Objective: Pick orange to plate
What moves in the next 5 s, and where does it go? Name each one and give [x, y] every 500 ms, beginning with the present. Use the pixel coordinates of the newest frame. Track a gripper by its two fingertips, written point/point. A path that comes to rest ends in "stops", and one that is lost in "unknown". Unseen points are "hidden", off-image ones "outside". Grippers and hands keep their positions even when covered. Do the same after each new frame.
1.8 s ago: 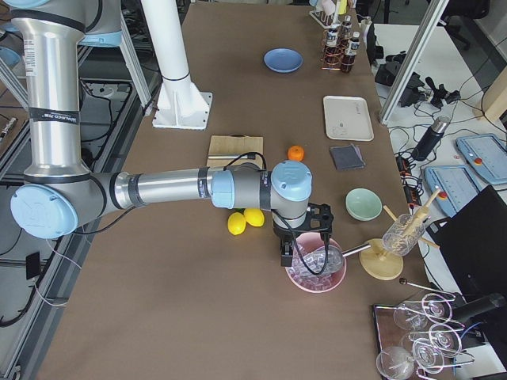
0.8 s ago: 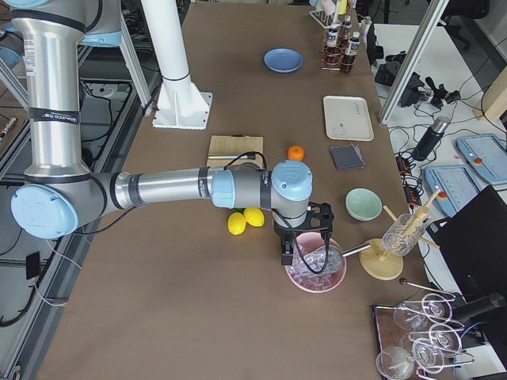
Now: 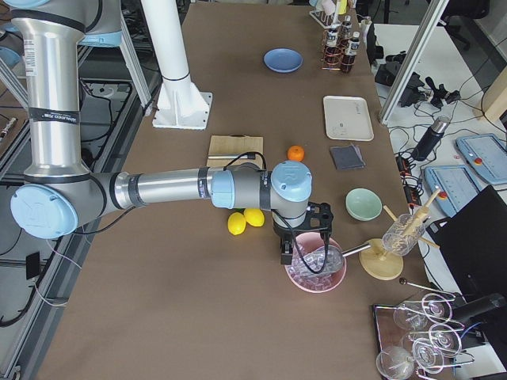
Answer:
robot's left gripper: outside/[287, 1] outside/[287, 1] outside/[287, 1] outside/[288, 2] outside/[292, 2] outside/[292, 3] [296, 3]/[291, 9] [291, 24]/[289, 28] [284, 45]/[283, 49] [281, 48]/[281, 51] [279, 50]/[279, 54]
robot's right gripper: [286, 230]/[286, 259] [286, 231]/[285, 259] [286, 231]/[285, 260] [286, 230]/[285, 259] [287, 229]/[286, 258] [288, 227]/[287, 256] [288, 226]/[288, 255] [293, 222]/[293, 250] stops

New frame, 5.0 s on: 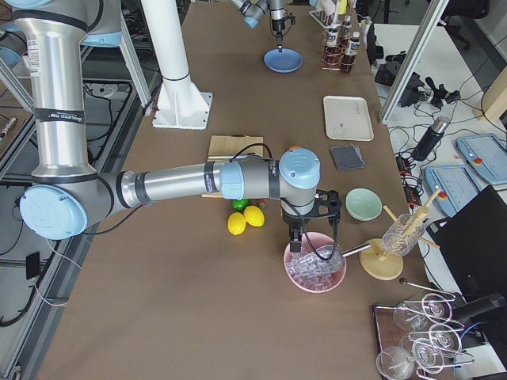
blue plate: [283, 60] [283, 60] [283, 60] [278, 61] [278, 61] [284, 60] [283, 72] [280, 88] [276, 102] [273, 107] [273, 108]
robot's left gripper: [279, 50]/[279, 54] [277, 53]/[276, 56] [275, 54]/[275, 56] [275, 53]/[275, 53] [276, 53]/[276, 54] [282, 53]/[282, 53] [292, 59]/[292, 59] [285, 78]/[285, 78] [273, 92]/[273, 92] [271, 96]/[271, 96] [270, 96]/[270, 96]
robot's right gripper: [295, 219]/[295, 247] [295, 219]/[295, 247] [295, 218]/[295, 247] [294, 219]/[294, 247] [294, 216]/[294, 245] [303, 197]/[302, 223] [314, 163]/[313, 185] [309, 151]/[309, 170] [304, 148]/[303, 165] [302, 146]/[300, 163] [298, 144]/[297, 160]

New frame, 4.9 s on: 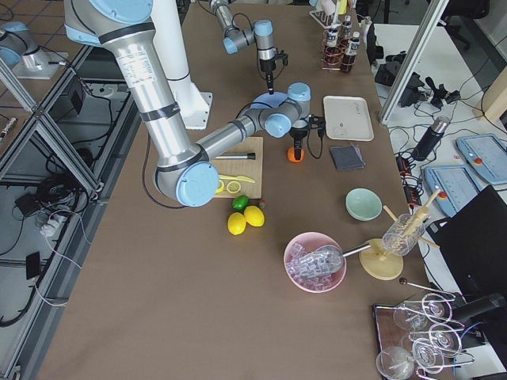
orange: [295, 154] [295, 154] [296, 153] [298, 151] [301, 148] [296, 130] [286, 117] [276, 107] stops
robot's left gripper: [270, 96]/[270, 96] [270, 96]/[270, 96] [271, 94]/[271, 96] [271, 88]/[271, 95] [272, 87]/[272, 94] [280, 72]/[278, 80] [290, 43]/[285, 51] [290, 23]/[286, 31] [291, 15]/[287, 23] stops
robot's right gripper: [299, 144]/[298, 160] [298, 146]/[297, 161] [297, 146]/[297, 161] [295, 148]/[294, 161] [300, 144]/[299, 156] [297, 126]/[296, 138] [283, 110]/[282, 121] [275, 104]/[275, 114] [274, 106]/[273, 116] [276, 99]/[275, 112] [290, 97]/[288, 111]

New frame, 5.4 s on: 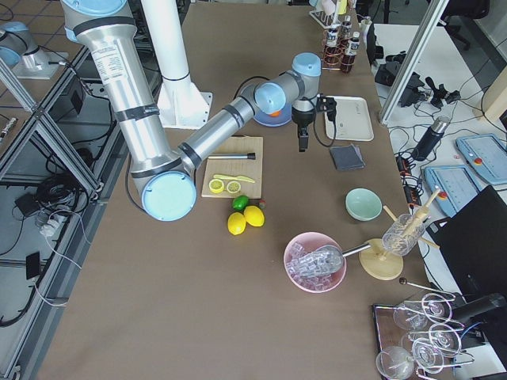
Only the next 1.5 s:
robot's left gripper: outside/[290, 7] outside outside outside
robot's right gripper: [300, 132]/[301, 150] [299, 208]/[302, 233] [289, 255]/[290, 286] [285, 260]/[284, 292]

